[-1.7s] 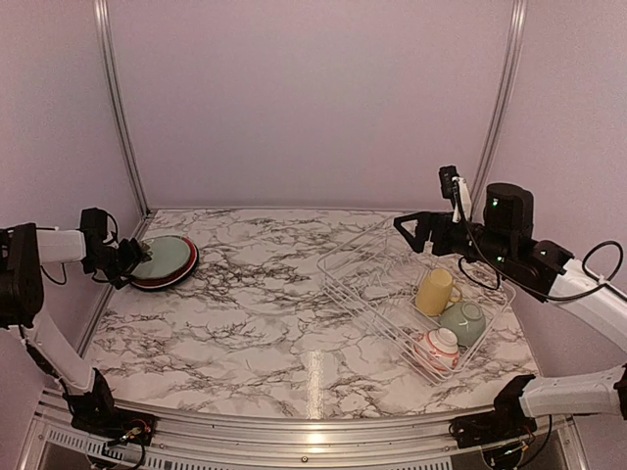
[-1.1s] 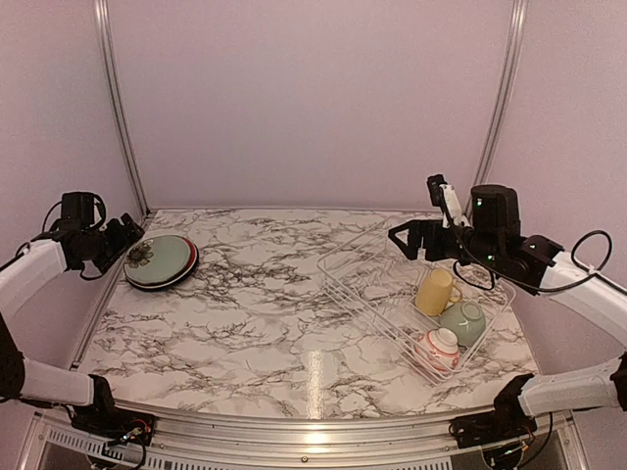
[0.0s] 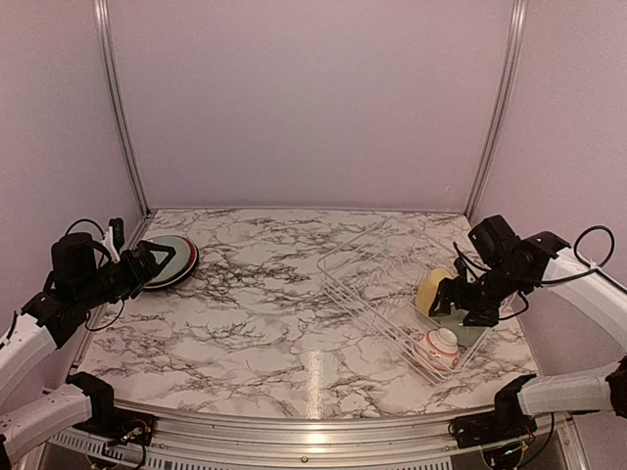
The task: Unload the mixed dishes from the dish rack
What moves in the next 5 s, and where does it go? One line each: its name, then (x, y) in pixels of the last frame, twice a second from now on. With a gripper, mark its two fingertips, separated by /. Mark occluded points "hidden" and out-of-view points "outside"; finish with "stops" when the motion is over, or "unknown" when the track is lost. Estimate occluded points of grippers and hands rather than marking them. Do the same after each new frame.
red and white patterned bowl: (437, 350) (437, 350) (437, 350) (435, 345) (430, 332) (429, 322) (429, 304) (412, 264) (351, 242) (300, 249) (286, 251)
robot's left gripper: (154, 269)/(173, 251) (147, 263)/(164, 244) (149, 265)/(163, 244) (153, 271)/(167, 249) (165, 271)/(177, 247) (195, 282)/(207, 258) (240, 272)/(256, 253) (283, 285)/(299, 269) (291, 263)/(301, 244) (281, 255)/(287, 239) (279, 254)/(281, 245)
robot's right gripper: (430, 313)/(463, 322) (431, 329)/(462, 336) (434, 334)/(455, 339) (435, 331)/(452, 334) (432, 314)/(448, 317) (432, 305)/(447, 309) (435, 286)/(449, 291) (424, 252)/(436, 257) (355, 225)/(363, 231) (309, 230)/(315, 237) (298, 231)/(303, 239)

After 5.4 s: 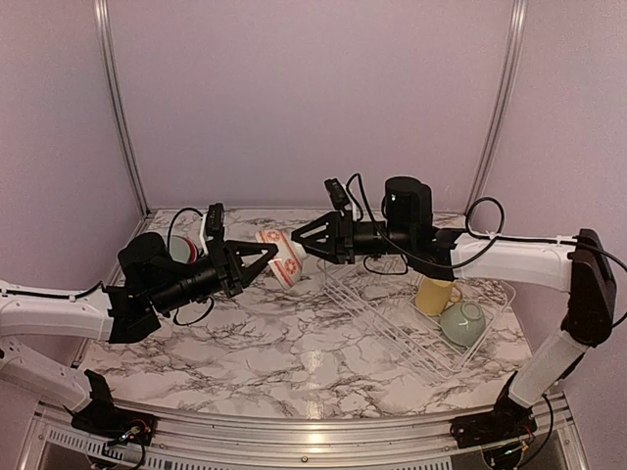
red and white patterned bowl: (281, 258) (266, 267) (221, 284) (158, 309) (127, 318) (122, 314) (122, 314) (124, 312) (126, 308) stops
robot's left gripper: (275, 249)/(275, 248) (262, 257)/(262, 256) (223, 271)/(224, 270) (173, 295)/(174, 294) (138, 310)/(140, 309) (142, 302)/(144, 301) (137, 303)/(139, 303) (141, 307)/(143, 306) (141, 307)/(147, 306) (139, 308)/(152, 306) (131, 279)/(159, 269)
robot's right gripper: (293, 237)/(297, 244) (284, 244)/(290, 253) (282, 240)/(294, 250) (296, 242)/(315, 249) (307, 232)/(328, 237) (316, 234)/(338, 237) (321, 238)/(343, 241) (324, 237)/(347, 239) (326, 236)/(348, 238) (328, 233)/(350, 235) (333, 232)/(357, 233)

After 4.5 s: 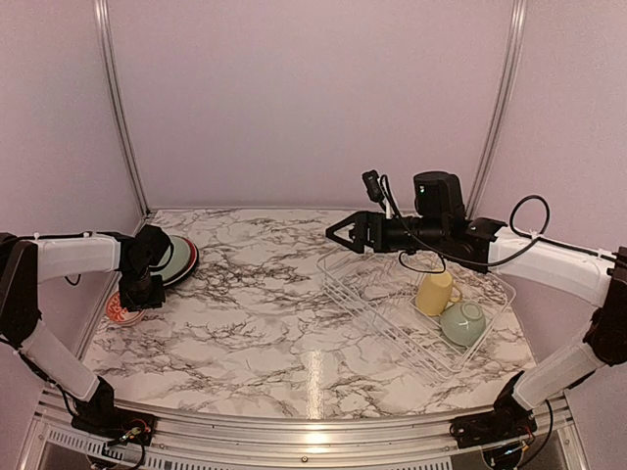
yellow mug: (435, 292) (435, 292) (435, 292) (435, 292) (435, 292) (435, 292) (435, 292) (435, 292) (436, 291) (441, 285) (444, 280)
robot's left gripper: (139, 308)/(152, 306) (131, 275)/(160, 264) (156, 259)/(185, 240) (190, 270)/(215, 254) (203, 271)/(226, 256) (202, 269)/(225, 255) (199, 269)/(222, 255) (201, 274)/(225, 261) (201, 278)/(226, 266) (204, 279)/(229, 265) (208, 280)/(233, 267)
robot's right gripper: (328, 233)/(351, 234) (334, 232)/(358, 233) (342, 237)/(371, 236) (419, 233)/(455, 239) (454, 273)/(488, 284) (432, 281)/(466, 286) (425, 288)/(461, 280) (422, 292)/(454, 278) (421, 293)/(448, 281) (424, 288)/(451, 278) (430, 278)/(458, 270)

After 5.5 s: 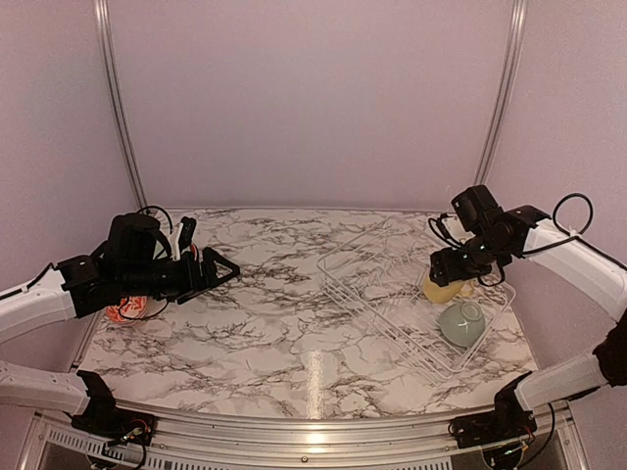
yellow mug: (446, 280) (425, 251) (361, 220) (293, 242) (279, 242) (275, 242) (273, 241) (272, 253) (248, 277) (198, 279) (182, 273)
robot's left gripper: (212, 284)/(239, 271) (213, 278)/(238, 262) (227, 259)/(237, 237) (250, 239)/(247, 222) (247, 243)/(245, 221) (258, 254)/(258, 239) (265, 243)/(263, 237) (262, 243)/(261, 242) (245, 271)/(246, 270) (209, 280)/(211, 280) (201, 282)/(203, 283)
robot's right gripper: (432, 277)/(460, 270) (414, 242)/(439, 240) (353, 206)/(369, 213) (280, 235)/(291, 244) (278, 227)/(288, 236) (275, 228)/(283, 236) (275, 226)/(280, 235) (275, 230)/(280, 242) (300, 237)/(320, 241) (320, 238)/(346, 237) (333, 230)/(360, 228)

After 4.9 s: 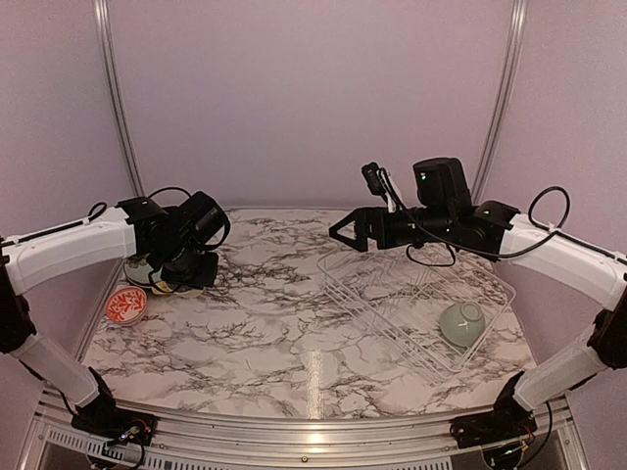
yellow mug: (181, 272) (187, 279) (192, 285) (198, 291) stops
pale green bowl: (462, 323) (462, 323) (462, 323) (462, 323) (462, 323) (462, 323) (462, 323) (462, 323) (451, 318) stops
robot's left gripper: (200, 281)/(203, 281) (202, 291)/(205, 292) (204, 294)/(206, 295) (200, 287)/(214, 291) (187, 264)/(218, 269) (170, 242)/(206, 243) (166, 257)/(198, 259) (167, 265)/(197, 267) (172, 267)/(202, 266) (176, 267)/(206, 265) (178, 268)/(208, 265)
robot's right gripper: (331, 232)/(358, 230) (337, 230)/(364, 228) (337, 232)/(364, 230) (337, 231)/(365, 229) (346, 240)/(376, 236) (421, 261)/(458, 264) (439, 300)/(475, 308) (436, 304)/(469, 311) (424, 294)/(449, 300) (426, 288)/(460, 292) (439, 299)/(467, 301)

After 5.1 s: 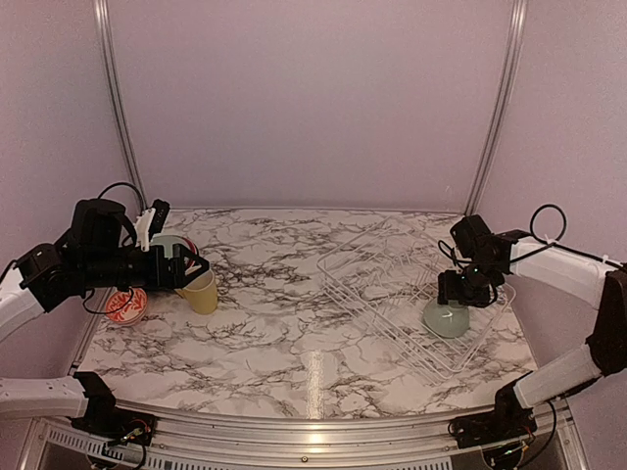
pale green bowl: (447, 316) (446, 315) (447, 314) (447, 308) (444, 299) (440, 286) (414, 263) (366, 244) (332, 247) (307, 256) (298, 258)
robot's left gripper: (178, 268)/(207, 265) (179, 269)/(209, 267) (180, 271)/(210, 268) (183, 269)/(212, 263) (190, 269)/(217, 258) (200, 267)/(224, 254) (220, 268)/(240, 251) (270, 267)/(285, 246) (299, 259)/(308, 237) (306, 246)/(308, 235) (300, 242)/(301, 241)
robot's right gripper: (440, 300)/(466, 301) (443, 297)/(464, 299) (445, 298)/(464, 300) (446, 292)/(465, 294) (448, 279)/(466, 284) (448, 268)/(465, 274) (429, 239)/(443, 248) (378, 224)/(387, 236) (330, 226)/(337, 238) (317, 229)/(323, 241) (313, 229)/(320, 240)

